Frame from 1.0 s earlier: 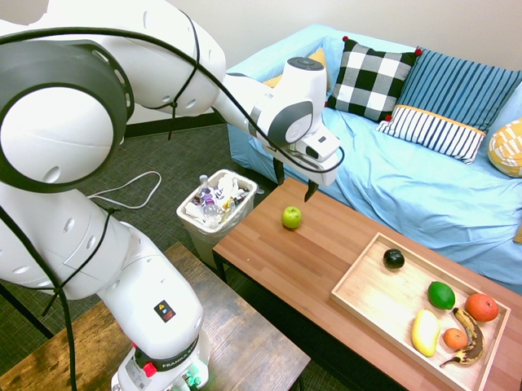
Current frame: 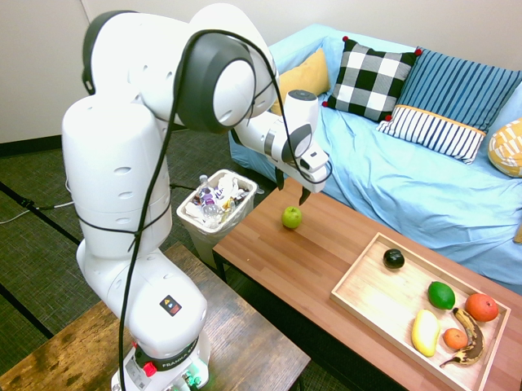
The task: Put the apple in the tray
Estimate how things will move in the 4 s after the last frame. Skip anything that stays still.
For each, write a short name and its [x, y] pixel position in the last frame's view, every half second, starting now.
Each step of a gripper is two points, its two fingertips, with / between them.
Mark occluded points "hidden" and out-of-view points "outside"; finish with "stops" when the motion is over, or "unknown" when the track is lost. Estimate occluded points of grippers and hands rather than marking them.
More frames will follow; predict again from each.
green apple: [291, 218] [291, 218] [291, 218] [291, 218] [293, 215] [328, 210] [384, 239] [402, 273] [403, 286]
gripper: [302, 202]/[284, 188] [307, 209]/[290, 196] [301, 218]/[286, 205] [299, 221]/[284, 208] [298, 221]/[286, 211] [325, 203]/[313, 191] [392, 249]/[380, 230] [406, 283]/[396, 263] [404, 299]/[395, 279]

